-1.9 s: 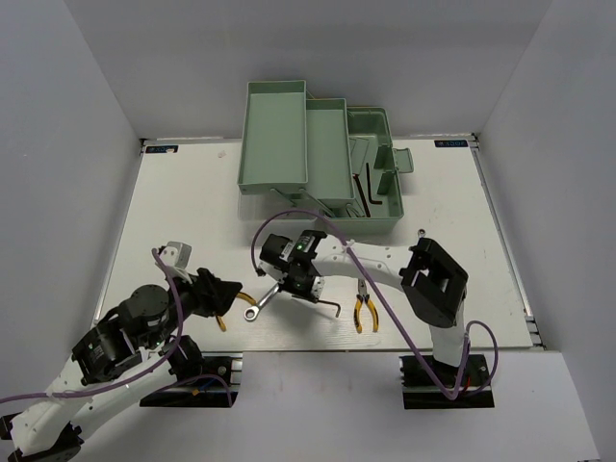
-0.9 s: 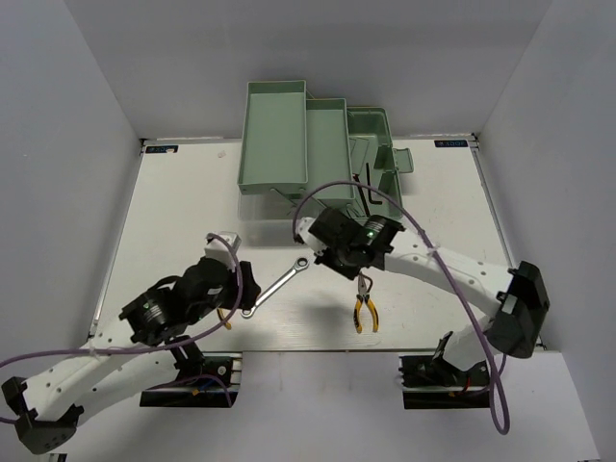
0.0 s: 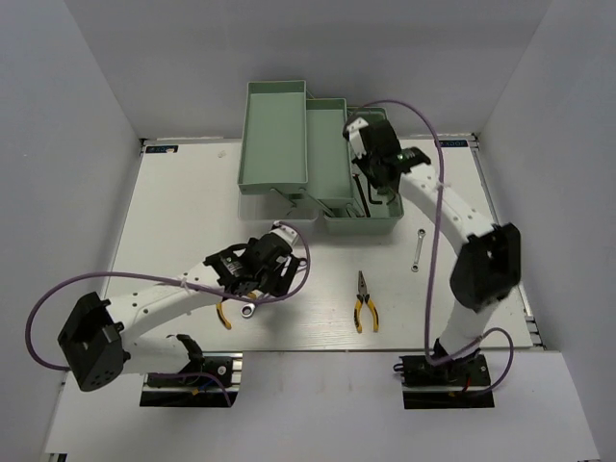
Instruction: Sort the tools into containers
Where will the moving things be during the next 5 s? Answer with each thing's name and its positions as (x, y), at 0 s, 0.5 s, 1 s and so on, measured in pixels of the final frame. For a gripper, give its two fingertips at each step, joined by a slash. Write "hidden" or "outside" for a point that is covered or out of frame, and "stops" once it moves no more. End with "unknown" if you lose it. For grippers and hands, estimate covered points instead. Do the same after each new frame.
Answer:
dark hex key: (380, 188) (370, 196) (365, 197) stops
large silver wrench: (275, 288) (275, 288) (276, 288) (278, 289) (285, 292) (290, 297) (302, 280) (329, 239) (345, 181) (335, 142) (328, 149)
robot's left gripper: (257, 273)/(283, 285) (267, 269)/(290, 282) (274, 276)/(287, 285) (282, 280)/(288, 284) (290, 282)/(295, 284) (292, 288)/(296, 291) (305, 273)/(309, 276) (337, 227)/(342, 230) (348, 173)/(354, 175) (333, 124)/(339, 126) (321, 134)/(339, 137)
robot's right gripper: (380, 176)/(380, 176) (358, 174)/(372, 169) (388, 191)/(401, 190) (402, 224)/(414, 225) (408, 231)/(419, 234) (410, 233)/(421, 236) (410, 234)/(421, 237) (411, 236)/(422, 239) (413, 238)/(424, 241) (412, 240)/(423, 243) (419, 244)/(434, 247)

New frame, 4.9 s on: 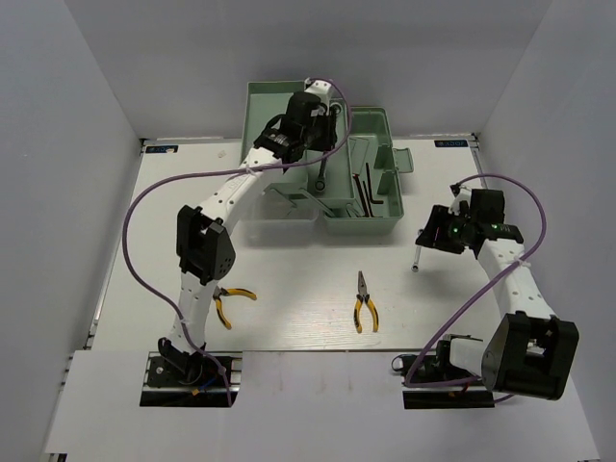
large silver wrench: (328, 147) (327, 157) stops
small silver wrench: (418, 250) (418, 250) (418, 250) (419, 249) (427, 237) (390, 187) (345, 179) (327, 176) stops
yellow long-nose pliers: (365, 303) (365, 303) (365, 303) (365, 303) (365, 303) (365, 303) (365, 303) (365, 303) (365, 303) (362, 284) (338, 218)
robot's left gripper: (323, 136)/(337, 138) (324, 134)/(340, 138) (268, 222)/(284, 233) (261, 262)/(276, 270) (271, 286)/(287, 293) (299, 295)/(316, 305) (329, 306)/(346, 319) (349, 309)/(367, 322) (349, 306)/(362, 313) (348, 307)/(351, 308) (331, 213)/(334, 213)
robot's right gripper: (418, 241)/(432, 245) (425, 255)/(437, 257) (417, 253)/(427, 255) (421, 252)/(421, 252) (432, 252)/(432, 252) (387, 181)/(387, 181) (330, 162)/(330, 162) (360, 157)/(361, 156) (421, 241)/(421, 241) (410, 248)/(431, 248) (409, 257)/(409, 257)

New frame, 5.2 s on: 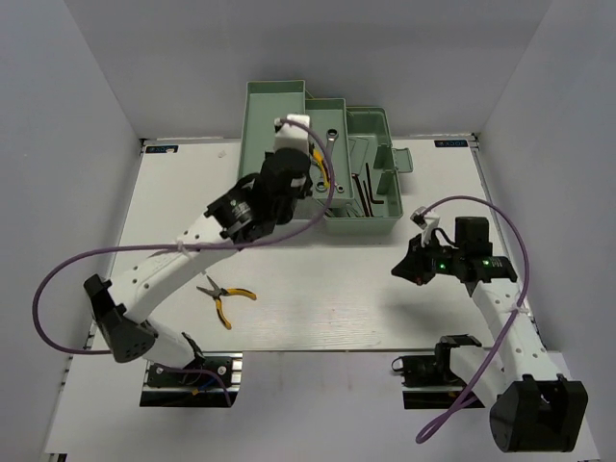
yellow long-nose pliers: (316, 164) (284, 121) (270, 143) stops
yellow pliers with spread handles: (226, 299) (226, 299) (226, 299) (226, 299) (227, 300) (231, 292) (235, 238) (258, 144) (261, 148) stops
robot's left gripper: (296, 166)/(300, 166) (267, 124)/(270, 124) (253, 114)/(280, 115) (221, 151)/(257, 154) (214, 193)/(248, 197) (186, 228)/(219, 232) (186, 242)/(216, 250) (197, 248)/(227, 254) (202, 258)/(232, 257) (225, 257)/(238, 254) (212, 252)/(238, 246)
robot's right gripper: (392, 270)/(392, 270) (354, 295)/(355, 293) (289, 291)/(292, 279) (234, 294)/(237, 280) (237, 293)/(238, 290) (253, 293)/(254, 291) (246, 232)/(247, 230) (276, 138)/(278, 136) (276, 144)/(282, 137) (284, 133)/(284, 133) (298, 248)/(292, 231)

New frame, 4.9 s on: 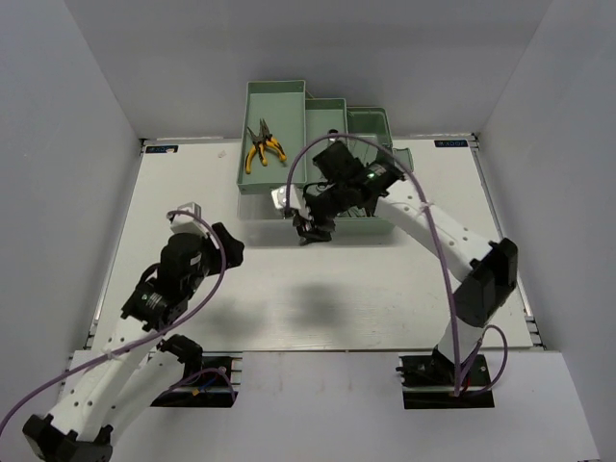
large silver wrench: (326, 161) (326, 161) (326, 161) (326, 161) (327, 161) (328, 162) (330, 163) (339, 161) (348, 161) (352, 161) hidden
small silver wrench: hidden hidden (330, 175) (330, 175) (330, 175) (331, 177) (336, 177) (345, 176) hidden hidden (355, 175)
yellow long-nose pliers: (270, 143) (270, 143) (270, 143) (270, 143) (271, 143) (272, 145) (275, 147) (291, 143) (307, 141) (312, 142) (312, 142)
yellow pliers with spread handles: (261, 151) (261, 151) (261, 151) (261, 151) (261, 151) (262, 153) (268, 157) (283, 151) (298, 148) (305, 150) (306, 150)
robot's left gripper: (215, 250)/(241, 244) (203, 263)/(230, 256) (199, 262)/(226, 256) (198, 262)/(225, 256) (197, 262)/(224, 256) (189, 263)/(207, 256) (230, 280)/(242, 269) (252, 266)/(252, 266) (258, 227)/(258, 227) (265, 196)/(265, 196) (266, 189)/(266, 189)
robot's right gripper: (298, 243)/(293, 225) (273, 245)/(268, 227) (259, 244)/(256, 228) (253, 234)/(252, 218) (257, 234)/(255, 219) (256, 227)/(256, 226) (263, 234)/(263, 232) (263, 218)/(263, 216) (268, 211)/(269, 209) (269, 211)/(273, 190) (361, 122)/(361, 122)

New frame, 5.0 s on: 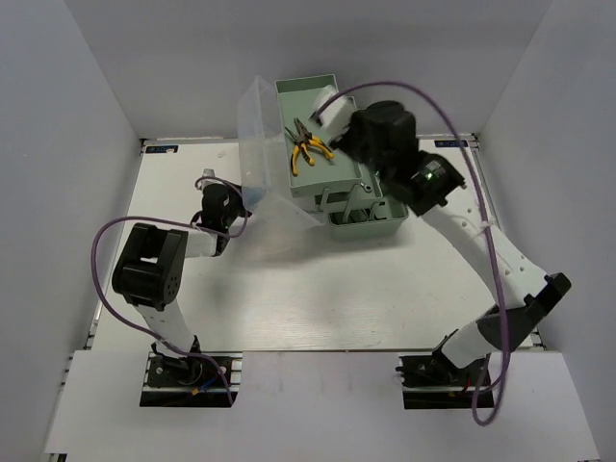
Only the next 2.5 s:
yellow long-nose pliers: (312, 142) (323, 142) (338, 149) (348, 160) stops
yellow pliers with spread handles: (305, 150) (317, 151) (331, 156) (340, 166) stops
green toolbox with clear lid: (322, 160) (330, 156) (343, 156) (352, 164) stops
robot's left gripper: (266, 190)/(266, 190) (270, 166)/(270, 166) (291, 143)/(291, 143) (285, 141)/(291, 136) (250, 189)/(274, 189) (223, 218)/(252, 230)
robot's right gripper: (348, 127)/(348, 127) (419, 174)/(420, 174) (391, 190)/(391, 190) (390, 195)/(392, 195) (413, 204)/(442, 198) (414, 253)/(444, 248)

